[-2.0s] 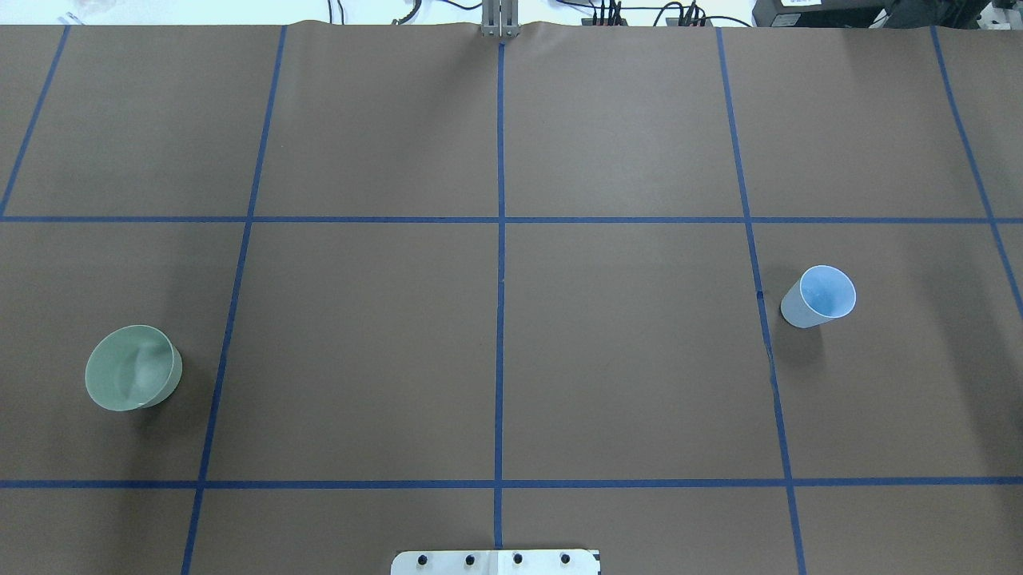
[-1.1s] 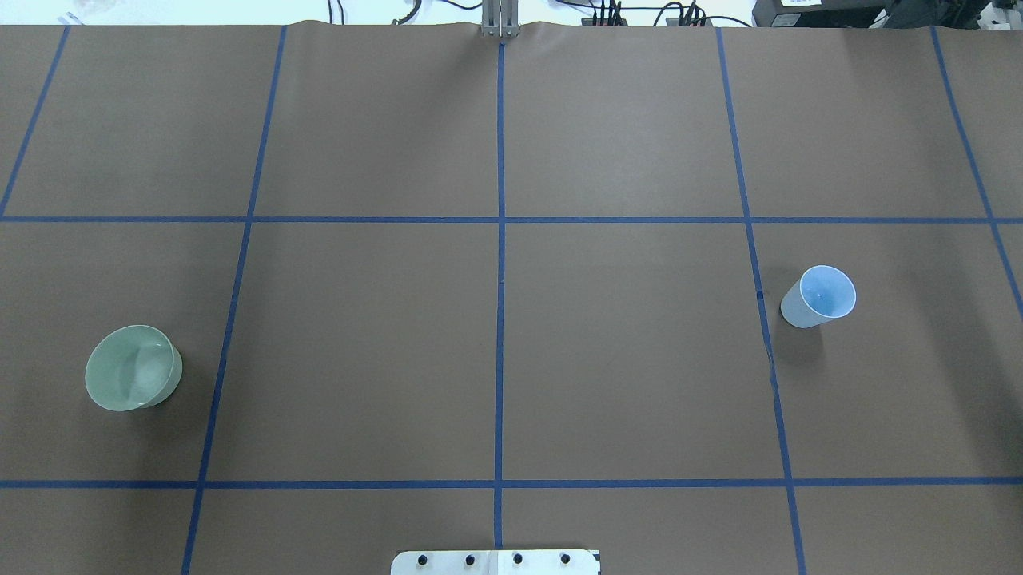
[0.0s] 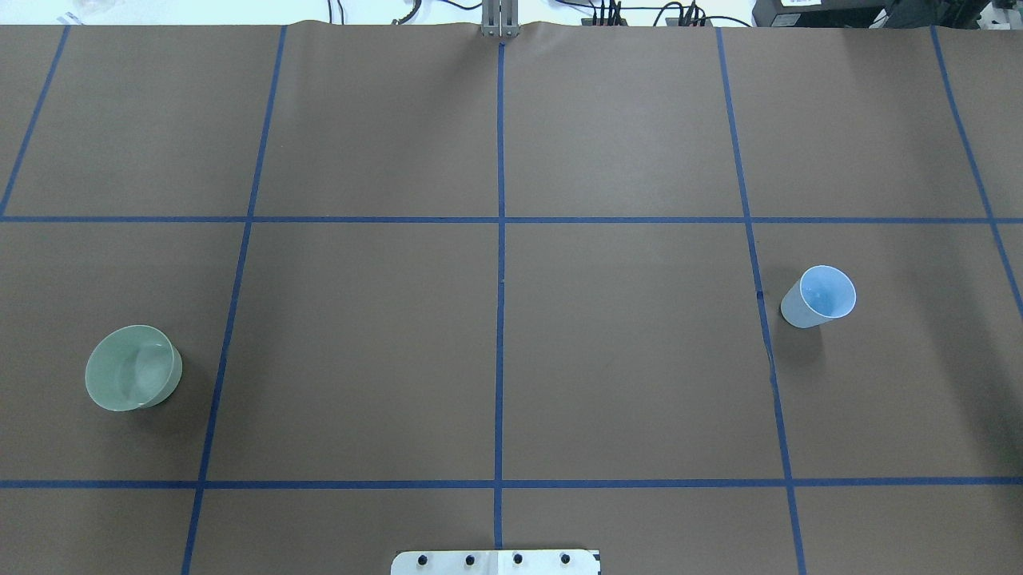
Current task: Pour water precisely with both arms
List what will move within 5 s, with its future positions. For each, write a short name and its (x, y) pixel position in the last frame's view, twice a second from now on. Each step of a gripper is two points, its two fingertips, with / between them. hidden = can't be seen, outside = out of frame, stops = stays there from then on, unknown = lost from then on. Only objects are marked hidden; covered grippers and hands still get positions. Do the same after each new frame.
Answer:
pale green bowl: (134, 367) (134, 367) (134, 367) (134, 367) (144, 371) (204, 351) (336, 287) (413, 282) (460, 291) (497, 299) (497, 299)
robot's left gripper: outside outside (56, 316)/(106, 326) (78, 349)/(122, 360) (111, 361)/(118, 364) (161, 348)/(162, 349) (302, 280)/(303, 281) (436, 271)/(437, 272) (463, 286)/(464, 287) (456, 280)/(485, 286) (387, 238)/(446, 247)

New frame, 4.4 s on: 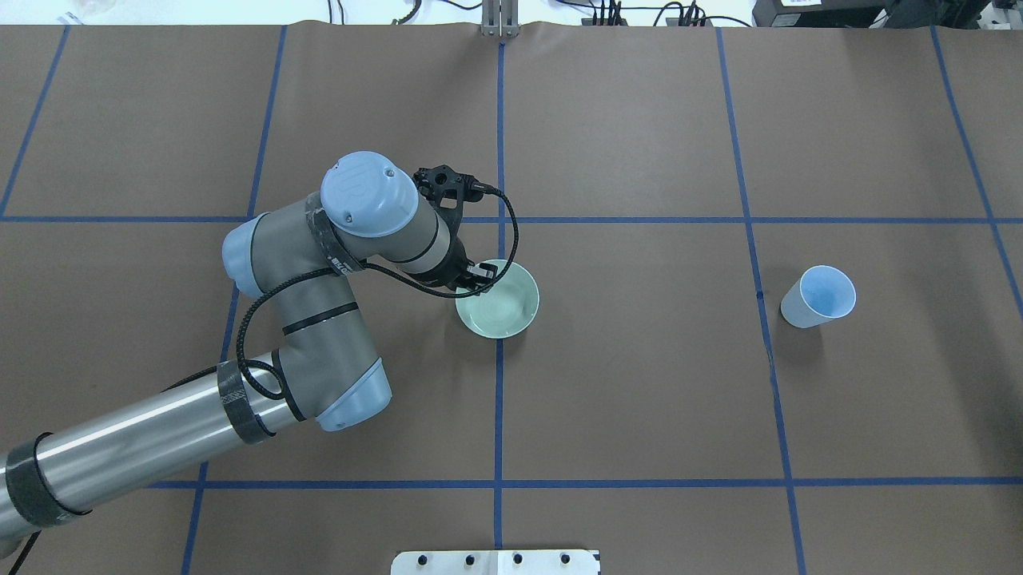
robot's left gripper: (460, 285)/(478, 289) (411, 245)/(468, 254) (253, 207)/(309, 222) (19, 147)/(74, 177) outside outside stops
robot's right gripper: outside outside outside (1014, 197)/outside (897, 204)/(964, 217) (803, 232)/(869, 249) (783, 269)/(848, 285) (787, 286)/(853, 304) (787, 293)/(851, 313) stops

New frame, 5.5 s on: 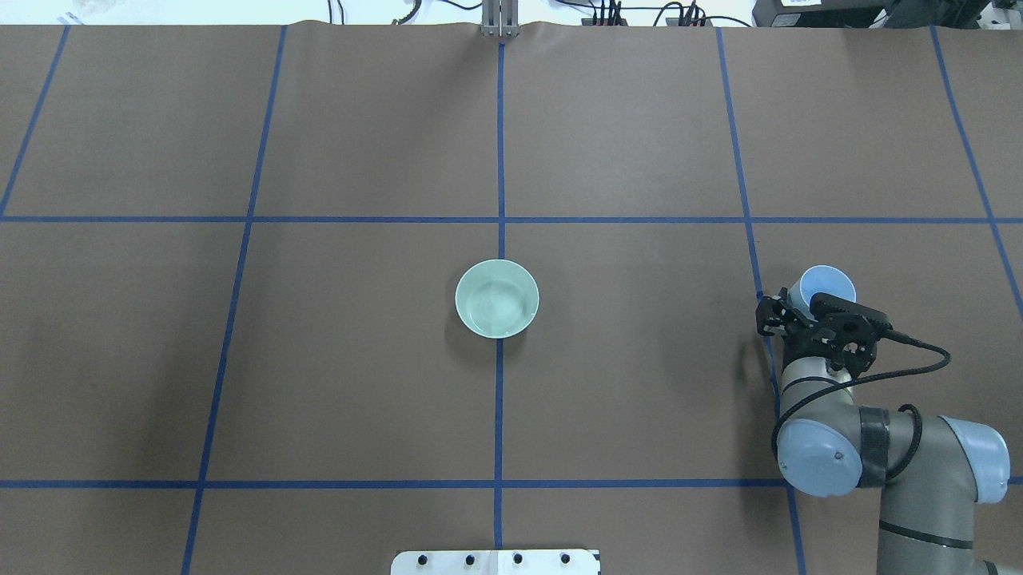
light blue cup: (818, 297) (825, 293) (835, 276) (797, 240) (731, 222) (653, 243) (586, 287) (553, 300) (548, 311) (553, 320) (538, 316)
robot's right gripper: (784, 293)/(844, 314) (792, 284)/(850, 305) (807, 267)/(852, 284) (778, 234)/(824, 249) (703, 219)/(750, 225) (625, 256)/(671, 240) (568, 311)/(602, 278) (534, 327)/(565, 292) (538, 329)/(570, 294) (540, 335)/(573, 299) (529, 329)/(562, 295)

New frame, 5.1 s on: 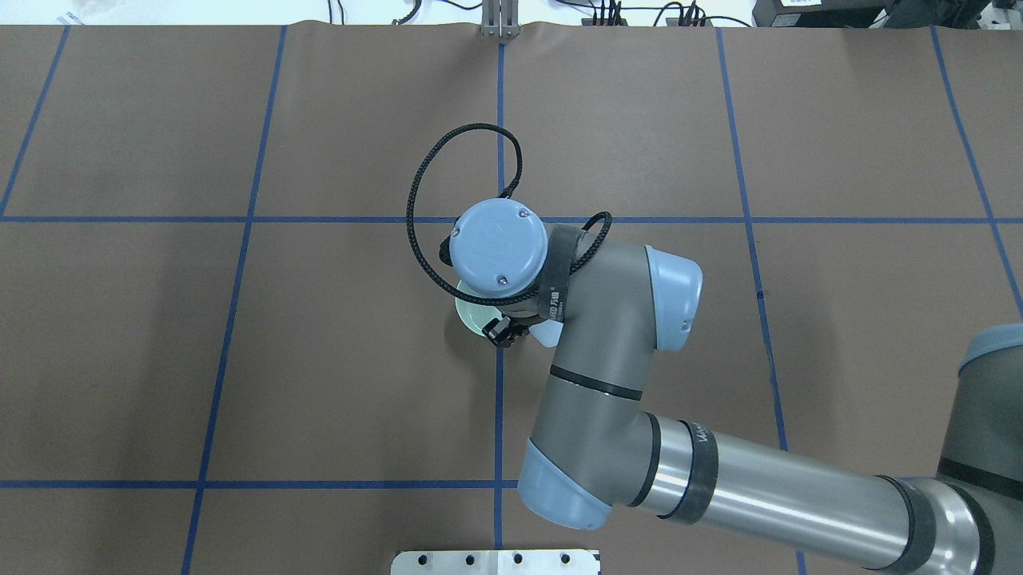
light blue cup: (532, 315) hidden (529, 314) (518, 305) (520, 300) (521, 293) (525, 261) (569, 246) (608, 222) (701, 215) (801, 213)
robot's right gripper: (526, 328)/(559, 294) (523, 332)/(556, 298) (513, 330)/(547, 294) (502, 322)/(536, 282) (511, 318)/(543, 276) (509, 312)/(541, 270) (508, 281)/(543, 242) (545, 258)/(587, 226) (577, 231)/(624, 212) (669, 221)/(715, 210) (771, 219)/(817, 217)

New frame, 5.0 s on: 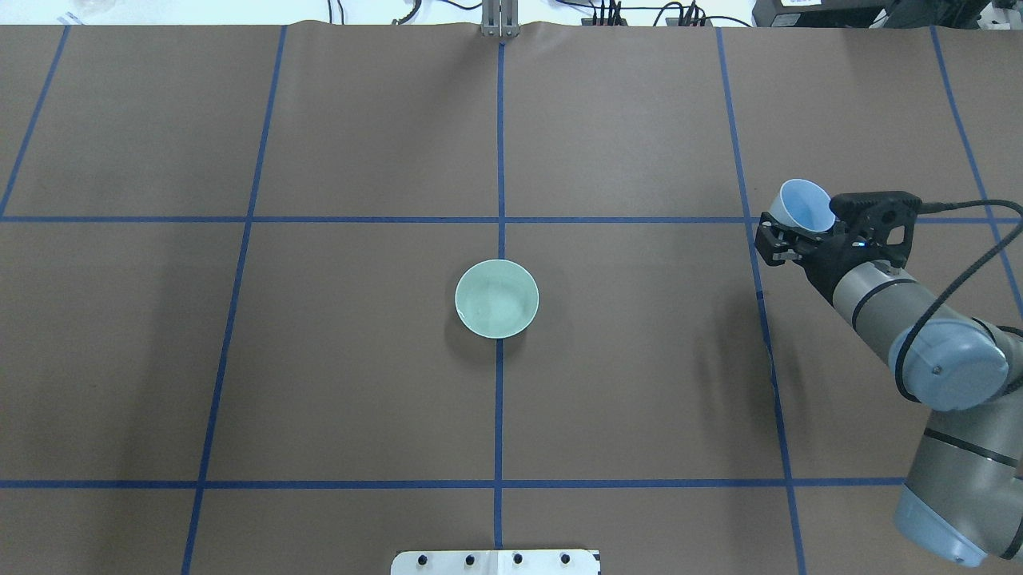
light blue cup: (799, 212) (824, 225) (848, 237) (873, 249) stops
robot's left gripper: outside outside outside outside outside outside outside outside outside/(50, 118) (144, 147)/(199, 156) (300, 214)/(358, 213)
robot's right gripper: (765, 218)/(811, 216) (823, 235)/(866, 232) (845, 244)/(894, 239) (841, 244)/(901, 238) (851, 230)/(911, 222) (884, 195)/(941, 187) (923, 162)/(981, 154) (1012, 147)/outside outside outside outside

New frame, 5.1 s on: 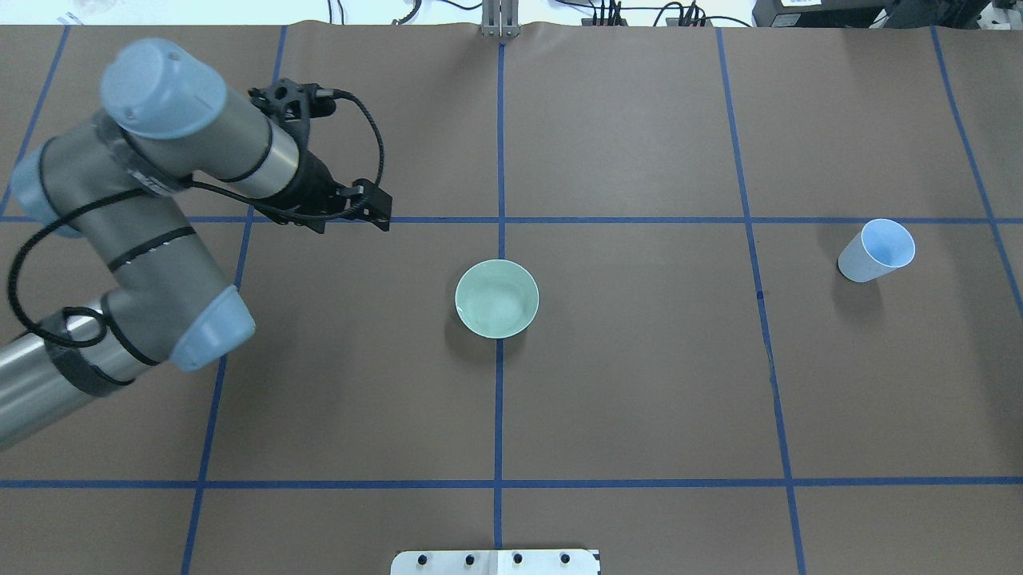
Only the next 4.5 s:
pale green bowl: (497, 299) (497, 299) (497, 299) (506, 300) (504, 289) (423, 281) (262, 272) (199, 277) (168, 285) (136, 294)
robot's left gripper: (327, 228)/(386, 226) (409, 281)/(467, 278) (433, 299)/(483, 297) (464, 304)/(480, 304) (469, 294)/(470, 294) (387, 278)/(389, 278) (230, 258)/(231, 259) (117, 267)/(119, 268) (104, 279)/(105, 280) (88, 274)/(98, 279)

